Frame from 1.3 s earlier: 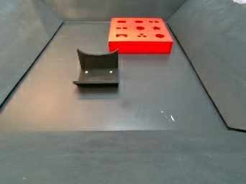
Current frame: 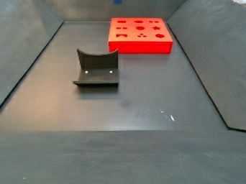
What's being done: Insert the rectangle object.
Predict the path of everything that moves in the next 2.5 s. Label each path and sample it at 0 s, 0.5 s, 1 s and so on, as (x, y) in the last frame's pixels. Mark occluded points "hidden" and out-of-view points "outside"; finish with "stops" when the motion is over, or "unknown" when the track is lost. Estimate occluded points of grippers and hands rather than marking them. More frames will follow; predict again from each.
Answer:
blue rectangular peg: (118, 2) (118, 6) (121, 9) (121, 11) (121, 11) (124, 11)

